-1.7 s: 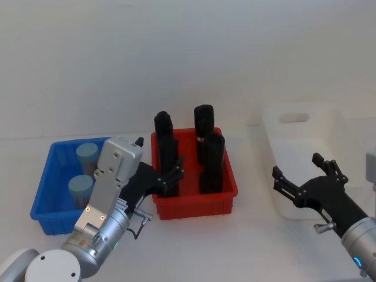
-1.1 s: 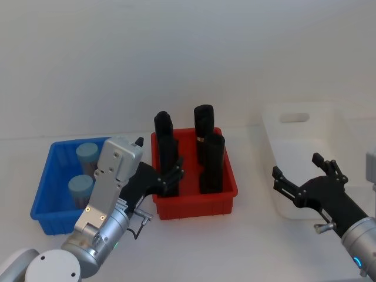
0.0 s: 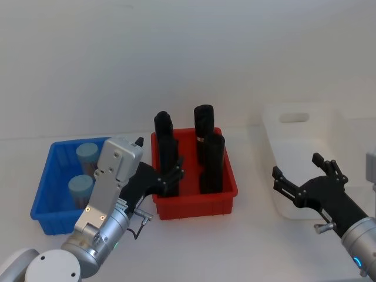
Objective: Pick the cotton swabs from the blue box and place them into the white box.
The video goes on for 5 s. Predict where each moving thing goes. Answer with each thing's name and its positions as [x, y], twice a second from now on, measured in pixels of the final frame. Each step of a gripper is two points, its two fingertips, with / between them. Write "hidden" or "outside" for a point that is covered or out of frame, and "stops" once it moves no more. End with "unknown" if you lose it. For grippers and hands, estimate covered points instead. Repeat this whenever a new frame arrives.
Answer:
cotton swab jar with light blue lid: [82, 192] [82, 192] [82, 192] [82, 192] [82, 192] [82, 192] [83, 191] [88, 190] [95, 182] [102, 165] [112, 150]
robot's left gripper: [141, 143]/[179, 160] [139, 143]/[177, 161] [123, 150]/[159, 163] [98, 158]/[132, 168] [75, 170]/[108, 177] [65, 177]/[99, 183] [64, 179]/[92, 182] [74, 178]/[95, 181] [80, 167]/[101, 170] [82, 143]/[104, 149] [99, 127]/[120, 137]

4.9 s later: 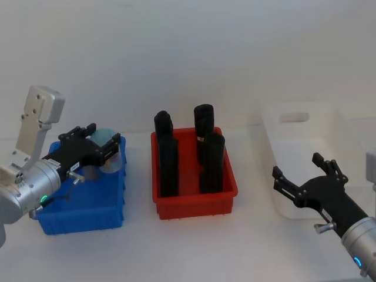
cotton swab jar with light blue lid: [107, 151] [134, 146] [162, 140] [174, 141] [178, 141] [179, 141] stops
robot's left gripper: [95, 129]/[116, 138] [122, 119]/[142, 131] [153, 115]/[171, 129] [166, 114]/[183, 128] [170, 114]/[187, 128] stops
robot's right gripper: [275, 170]/[313, 157] [275, 170]/[313, 157] [275, 170]/[313, 157] [269, 173]/[306, 157] [233, 184]/[268, 161] [191, 193]/[221, 164] [175, 185]/[205, 155] [173, 174]/[205, 146] [172, 164]/[204, 138] [171, 157]/[203, 133] [172, 151]/[193, 135]

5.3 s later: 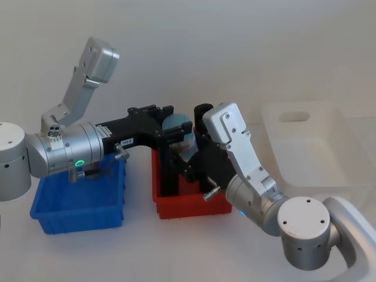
cotton swab jar with light blue lid: [180, 139] [185, 138] [189, 137] [221, 136] [268, 139] [300, 147] [313, 162] [322, 181] [329, 196] stops
robot's left gripper: [171, 113]/[188, 128] [167, 110]/[192, 132] [167, 110]/[192, 132] [167, 110]/[192, 132] [167, 110]/[192, 132] [167, 110]/[192, 132] [167, 110]/[192, 132] [167, 110]/[192, 132] [167, 110]/[192, 132] [166, 112]/[192, 135] [160, 122]/[190, 144]
robot's right gripper: [170, 150]/[191, 134] [168, 149]/[189, 133] [177, 149]/[198, 134] [208, 146]/[230, 133] [260, 146]/[283, 137] [291, 156]/[314, 150] [296, 163]/[320, 157] [293, 162]/[329, 153] [301, 148]/[339, 139] [300, 149]/[338, 139] [283, 163]/[322, 151]

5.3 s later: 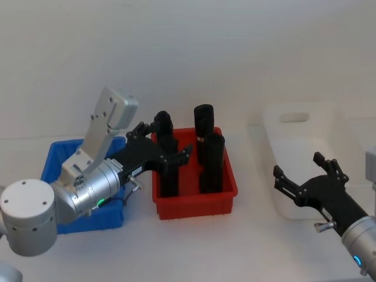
robot's left gripper: [157, 127]/[188, 149] [150, 134]/[185, 155] [142, 141]/[180, 160] stops
robot's right gripper: [276, 169]/[314, 156] [275, 170]/[313, 157] [275, 170]/[313, 157] [275, 170]/[313, 157] [275, 170]/[313, 156] [262, 165]/[297, 150] [236, 159]/[267, 142] [212, 157]/[240, 139] [194, 157]/[220, 138] [191, 155]/[212, 139] [193, 147]/[204, 138]

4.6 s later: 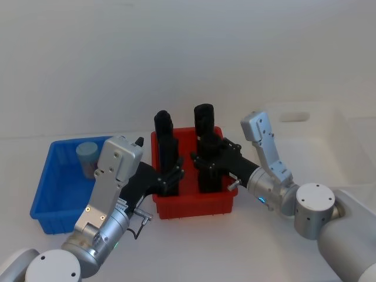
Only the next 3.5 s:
black cylindrical roll: [210, 163] [208, 161] [222, 140] [241, 121] [278, 121] [302, 156] [320, 183] [328, 196]
robot's right gripper: [191, 154]/[210, 140] [193, 144]/[204, 136] [203, 117]/[213, 110] [229, 100]/[240, 95] [274, 91]/[287, 87] [295, 93]/[317, 86] [290, 97]/[329, 86] [291, 97]/[329, 86]

